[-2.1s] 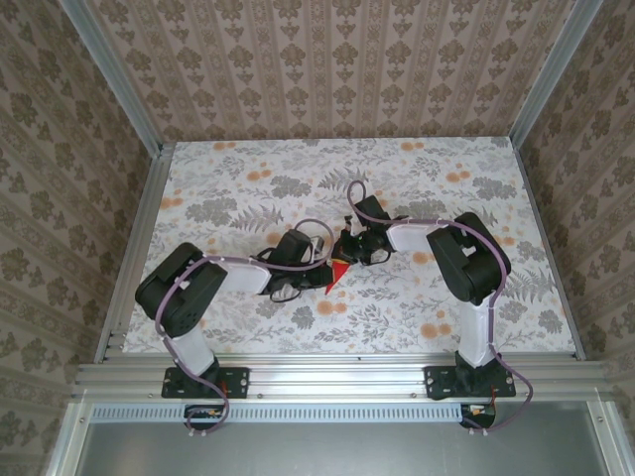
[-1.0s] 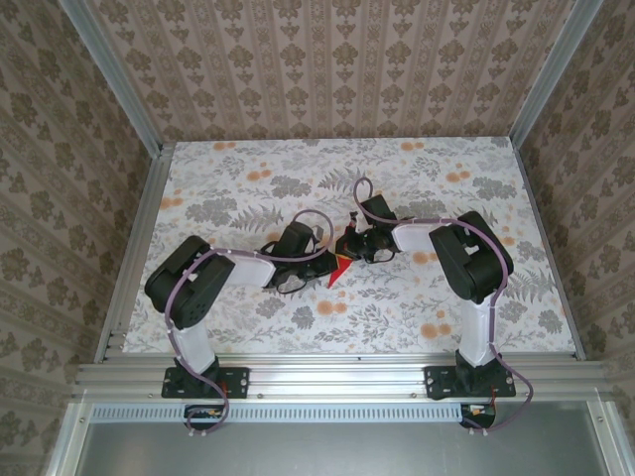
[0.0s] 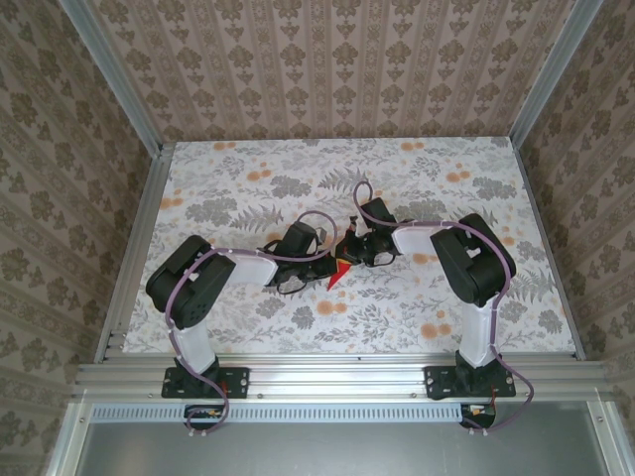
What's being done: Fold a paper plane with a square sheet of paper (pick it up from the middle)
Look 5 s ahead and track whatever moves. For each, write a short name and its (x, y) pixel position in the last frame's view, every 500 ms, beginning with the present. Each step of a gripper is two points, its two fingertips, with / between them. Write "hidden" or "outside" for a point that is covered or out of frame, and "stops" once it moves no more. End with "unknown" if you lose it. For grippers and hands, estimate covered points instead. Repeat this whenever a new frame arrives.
robot's left gripper: (335, 269)/(335, 269) (335, 270)/(335, 270) (335, 269)/(336, 269) (336, 269)/(336, 269) (338, 273)/(339, 273) (338, 274)/(338, 274) (338, 274)/(341, 273) (339, 279)/(341, 278) (338, 291)/(340, 291) (330, 298)/(335, 298) (329, 255)/(350, 259)
robot's right gripper: (335, 258)/(335, 258) (336, 252)/(336, 252) (338, 242)/(338, 242) (344, 227)/(344, 227) (354, 209)/(355, 209) (340, 246)/(341, 246) (340, 251)/(340, 251) (341, 251)/(341, 251) (341, 251)/(341, 251) (340, 245)/(345, 248) (382, 212)/(401, 228)

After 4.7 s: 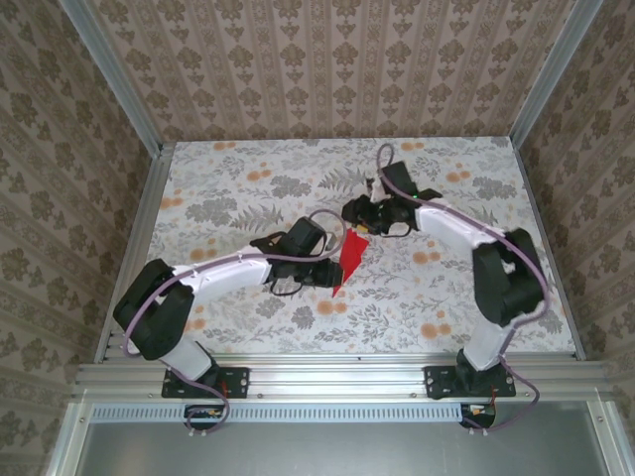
robot's left gripper: (329, 279)/(339, 280) (340, 250)/(361, 257) (343, 255)/(353, 259) (343, 252)/(343, 253) (332, 253)/(332, 252) (334, 254)/(334, 254) stops
robot's right gripper: (342, 219)/(353, 226) (400, 223)/(420, 242) (407, 223)/(428, 242) (404, 229)/(424, 246) (377, 255)/(397, 263) (350, 259)/(362, 262) (343, 257)/(353, 260) (342, 253)/(349, 254) (352, 257)/(358, 258) (352, 260)/(361, 261) (343, 249)/(352, 250)

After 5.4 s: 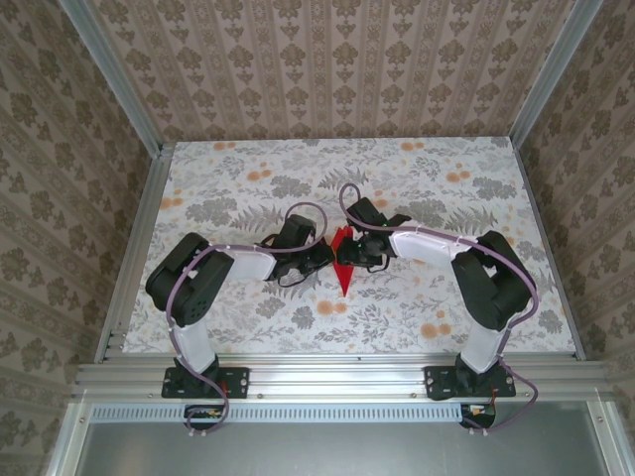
red paper plane: (343, 255) (343, 255) (344, 255) (345, 255) (346, 255) (350, 257) (350, 259) (349, 253) (350, 243) (349, 223) (346, 217)
robot's left gripper: (332, 257)/(333, 257) (333, 257)/(333, 256) (334, 255)/(334, 255) (334, 255)/(334, 255) (334, 255)/(335, 255) (304, 246)/(312, 238) (284, 248)/(293, 240) (282, 250)/(291, 242) (276, 249)/(286, 240) (237, 259)/(259, 243) (214, 264)/(244, 246)
robot's right gripper: (341, 261)/(351, 262) (338, 267)/(351, 268) (341, 274)/(353, 276) (342, 267)/(351, 268) (345, 265)/(348, 265) (356, 267)/(357, 267) (352, 269)/(356, 268) (352, 269)/(353, 269) (353, 264)/(353, 264) (358, 224)/(359, 224) (346, 226)/(349, 226)

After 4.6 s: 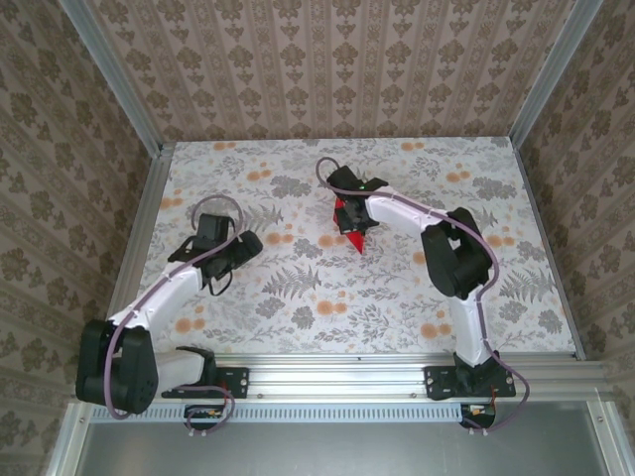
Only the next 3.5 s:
robot's left gripper: (229, 262)/(254, 245) (214, 264)/(244, 246) (210, 259)/(242, 242) (187, 236)/(222, 220) (170, 246)/(207, 236) (172, 236)/(208, 229) (187, 233)/(220, 230) (193, 226)/(227, 226)
robot's right gripper: (354, 225)/(355, 225) (346, 227)/(349, 227) (340, 216)/(355, 216) (387, 181)/(426, 186) (459, 219)/(496, 232) (443, 225)/(479, 232) (433, 219)/(467, 223) (428, 219)/(461, 221)

